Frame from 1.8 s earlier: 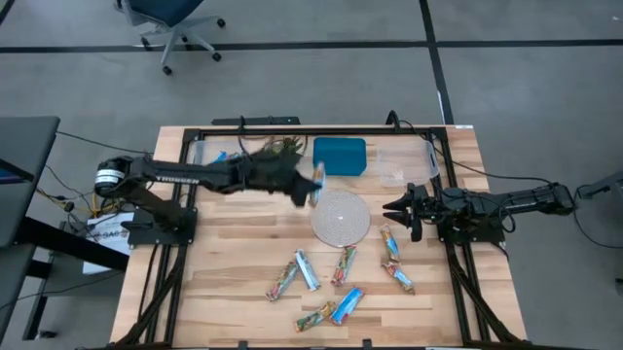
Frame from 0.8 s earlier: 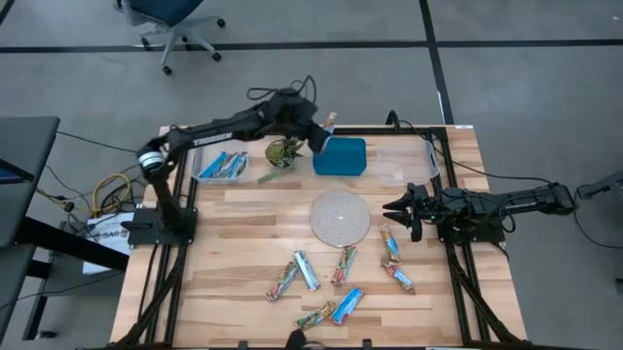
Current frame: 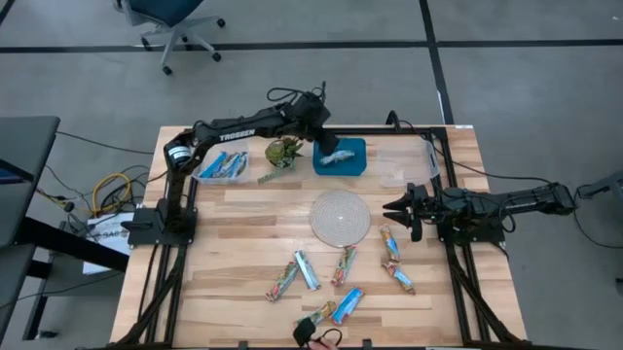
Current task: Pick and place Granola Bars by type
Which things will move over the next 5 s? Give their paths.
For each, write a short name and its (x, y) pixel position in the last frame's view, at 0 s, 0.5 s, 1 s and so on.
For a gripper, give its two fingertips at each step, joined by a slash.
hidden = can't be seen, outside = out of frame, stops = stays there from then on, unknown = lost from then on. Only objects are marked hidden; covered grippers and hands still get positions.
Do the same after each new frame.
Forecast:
blue and silver granola bar: (307, 269) (307, 269) (307, 269) (307, 269) (307, 269) (307, 269) (308, 269) (311, 269) (312, 268) (323, 256) (339, 202)
robot's left gripper: (329, 134)/(334, 138) (342, 159)/(345, 164) (329, 217)/(330, 224) (303, 254)/(299, 262) (302, 267)/(295, 275) (307, 270)/(297, 278) (311, 269)/(303, 276) (313, 269)/(305, 276) (311, 268)/(308, 272) (317, 261)/(315, 264) (335, 209)/(335, 212)

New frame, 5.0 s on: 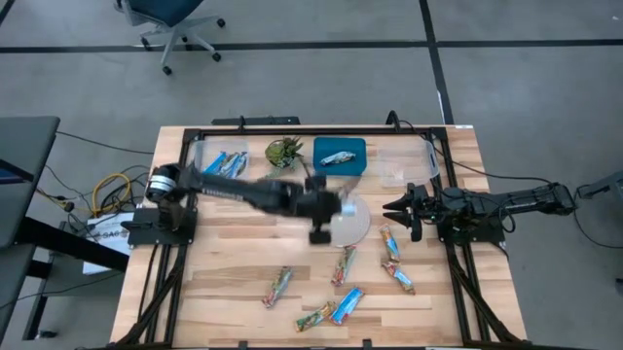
blue and silver granola bar: (339, 202) (333, 136) (334, 132) (336, 146) (338, 154) stops
robot's left gripper: (335, 209)/(335, 212) (333, 141)/(335, 143) (333, 135)/(334, 137) (335, 135)/(339, 141) (348, 175)/(350, 182) (338, 228)/(338, 235) (318, 258)/(315, 265) (301, 291)/(295, 299) (301, 307)/(300, 318) (311, 315)/(312, 333) (312, 305)/(317, 324)

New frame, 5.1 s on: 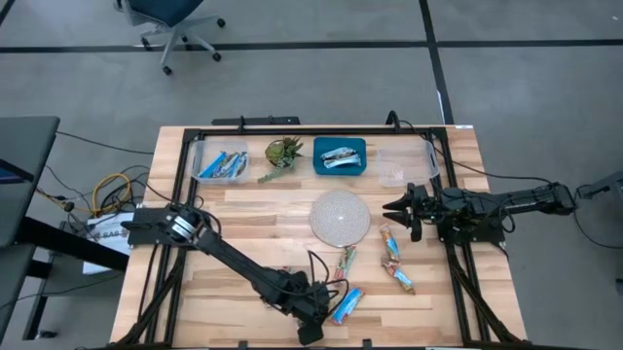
green and orange granola bar: (315, 317) (315, 317) (315, 315) (318, 310) (322, 305) (324, 301) stops
robot's left gripper: (312, 305)/(317, 324) (314, 310)/(320, 328) (314, 311)/(317, 321) (316, 310)/(317, 314) (326, 295)/(329, 302) (326, 277)/(331, 285) (319, 288)/(321, 298) (319, 304)/(322, 314) (323, 298)/(326, 307) stops

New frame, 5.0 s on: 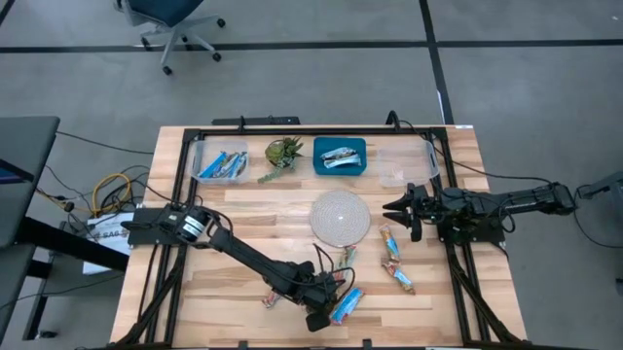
green and orange granola bar: (322, 299) (323, 301) (325, 302) hidden hidden (328, 130) (329, 140) (332, 145) (334, 153) stops
robot's left gripper: (319, 297)/(322, 307) (320, 299)/(321, 304) (327, 299)/(328, 302) (335, 265)/(336, 268) (336, 185)/(339, 187) (327, 136)/(329, 137) (325, 139)/(327, 140) (329, 144)/(330, 147) (329, 139)/(333, 147) (338, 160)/(342, 168) (311, 180)/(314, 189)

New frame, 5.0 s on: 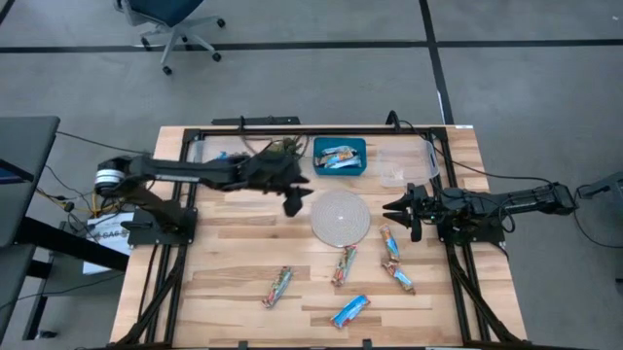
robot's left gripper: (311, 180)/(314, 189) (278, 216)/(281, 223) (268, 256)/(272, 259) (264, 274)/(269, 277) (272, 280)/(280, 287) (276, 280)/(285, 289) (274, 278)/(281, 285) (275, 280)/(278, 283) stops
robot's right gripper: (383, 215)/(383, 208) (383, 215)/(383, 208) (383, 215)/(383, 208) (383, 215)/(383, 208) (383, 215)/(383, 208) (383, 215)/(383, 208) (383, 215)/(383, 208) (383, 215)/(383, 208) (383, 213)/(383, 207) (387, 194)/(385, 194) (379, 202)/(379, 203)

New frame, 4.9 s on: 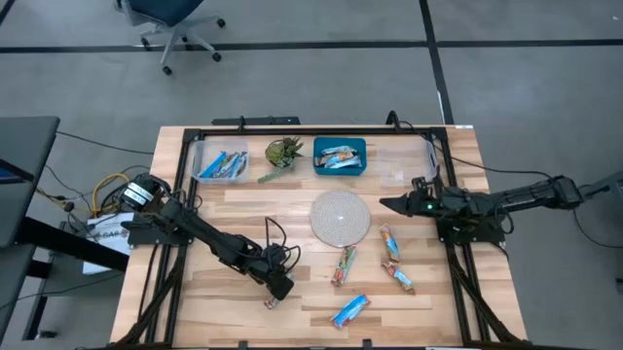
green and red granola bar: (279, 289) (279, 289) (282, 283) (289, 273) (302, 257) (315, 240) (312, 253) (310, 249) (308, 245) (312, 247) (331, 223)
robot's left gripper: (279, 282)/(282, 284) (278, 281)/(281, 284) (279, 282)/(280, 282) (293, 259)/(294, 259) (313, 234)/(314, 234) (316, 233)/(316, 233) (312, 247)/(312, 247) (310, 241)/(311, 241) (309, 237)/(310, 237) (304, 233)/(307, 236) (302, 231)/(307, 235)
robot's right gripper: (380, 201)/(380, 202) (376, 205)/(376, 206) (365, 219)/(366, 219) (344, 234)/(347, 233) (311, 234)/(313, 232) (307, 235)/(309, 233) (308, 234)/(309, 232) (309, 235)/(311, 232) (309, 234)/(310, 233) (311, 234)/(311, 233) (327, 221)/(328, 220)

